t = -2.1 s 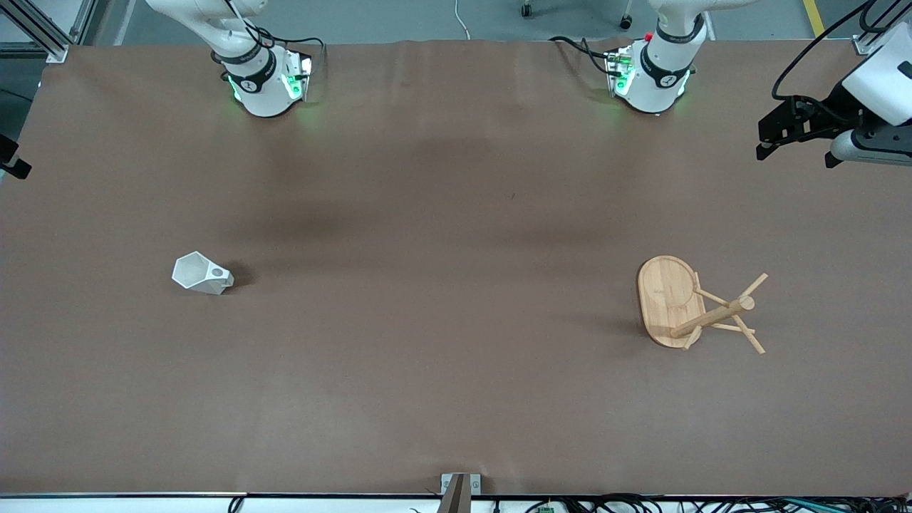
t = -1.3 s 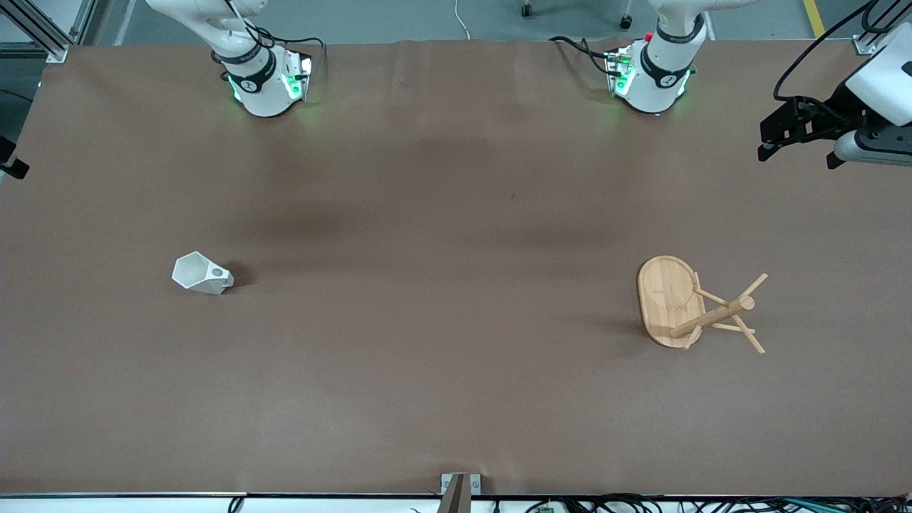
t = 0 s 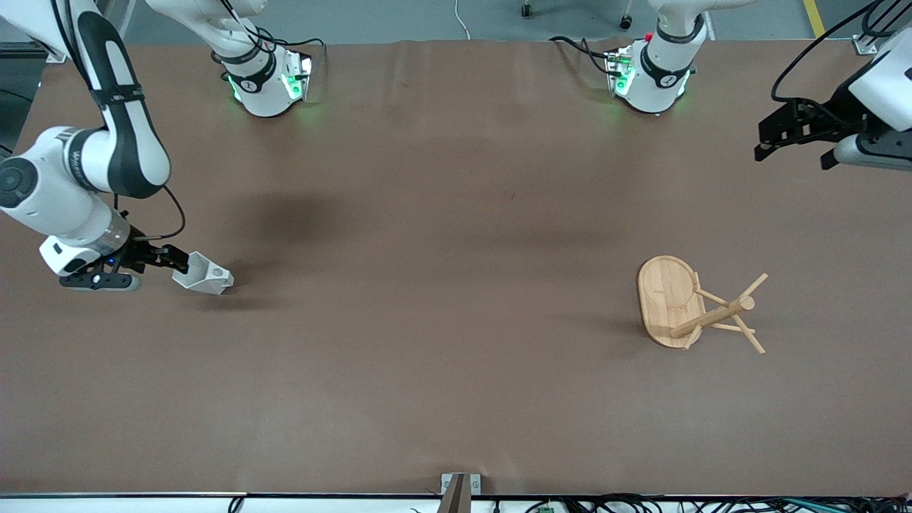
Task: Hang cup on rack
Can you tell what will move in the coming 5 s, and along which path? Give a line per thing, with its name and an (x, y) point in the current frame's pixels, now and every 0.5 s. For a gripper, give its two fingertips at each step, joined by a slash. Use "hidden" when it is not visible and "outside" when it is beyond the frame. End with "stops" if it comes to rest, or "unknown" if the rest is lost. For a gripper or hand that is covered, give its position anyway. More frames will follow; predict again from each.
white faceted cup: (202, 274) (202, 274) (202, 274) (202, 274) (202, 274) (194, 274) (253, 271) (354, 241) (412, 201) (427, 188) (426, 182)
robot's left gripper: (759, 156)/(821, 163) (731, 172)/(786, 181) (714, 185)/(767, 194) (712, 185)/(765, 195) (710, 186)/(763, 196) (679, 177)/(732, 192) (607, 170)/(657, 194) (512, 148)/(551, 188) (479, 139)/(501, 189) (452, 135)/(465, 184) (444, 152)/(454, 202)
robot's right gripper: (142, 268)/(182, 269) (160, 271)/(197, 271) (168, 274)/(195, 273) (173, 275)/(192, 275) (182, 275)/(185, 275) (174, 275)/(176, 275) (223, 281)/(225, 281) (349, 247)/(351, 246) (404, 209)/(405, 208) (417, 198)/(418, 197) (419, 191)/(419, 190)

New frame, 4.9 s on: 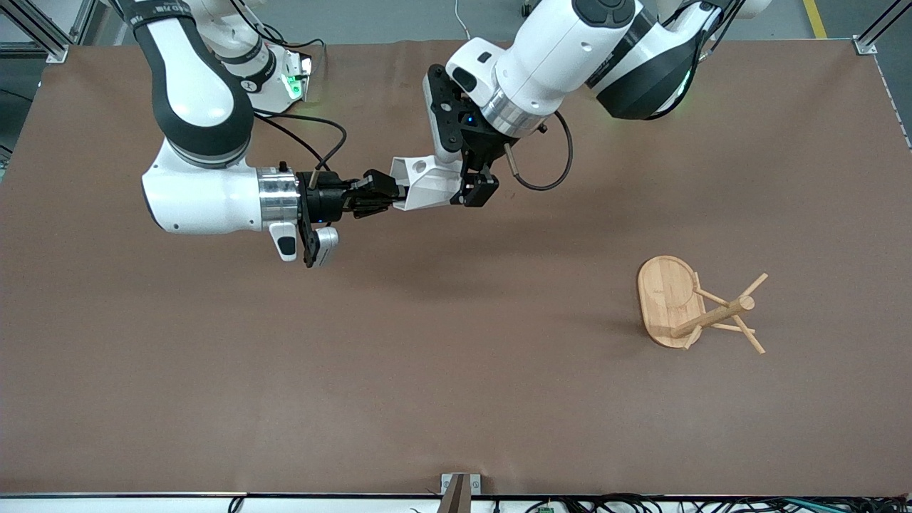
white faceted cup: (426, 182) (425, 180) (428, 183) (431, 186) (464, 208) (509, 239) (560, 256) (613, 267) (637, 274) (654, 277) (670, 280)
robot's left gripper: (445, 150)/(455, 200) (439, 158)/(448, 202) (438, 162)/(446, 199) (443, 166)/(449, 203) (460, 180)/(467, 216) (506, 210)/(525, 243) (561, 228)/(592, 249) (600, 237)/(633, 251) (628, 244)/(659, 261) (646, 247)/(677, 265) (660, 250)/(691, 267)
robot's right gripper: (418, 193)/(419, 191) (417, 189)/(418, 188) (417, 188)/(418, 187) (409, 189)/(417, 179) (351, 222)/(367, 209) (231, 249)/(262, 247) (70, 265)/(117, 260) (29, 193)/(83, 195) outside/(31, 164) outside/(36, 189) outside/(34, 188)

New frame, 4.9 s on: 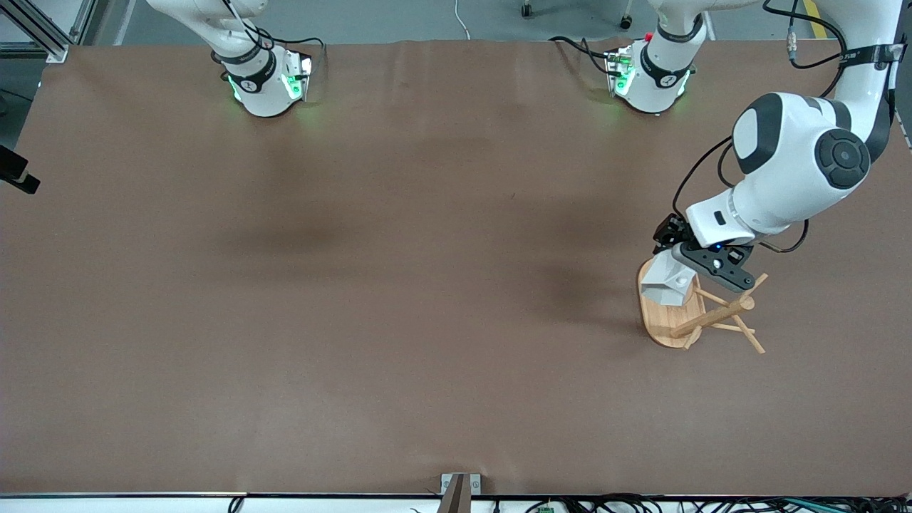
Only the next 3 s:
white faceted cup: (668, 279) (677, 286) (682, 291) (683, 296) (686, 300) (694, 309) (698, 312)
robot's left gripper: (658, 249)/(689, 266) (665, 257)/(695, 274) (670, 263)/(701, 279) (670, 264)/(702, 280) (668, 272)/(699, 286) (678, 272)/(721, 287) (708, 223)/(763, 230)
robot's right gripper: outside/(34, 188) outside/(27, 188) outside/(23, 186) outside/(24, 186) outside/(23, 188) outside/(18, 191) outside/(12, 194)

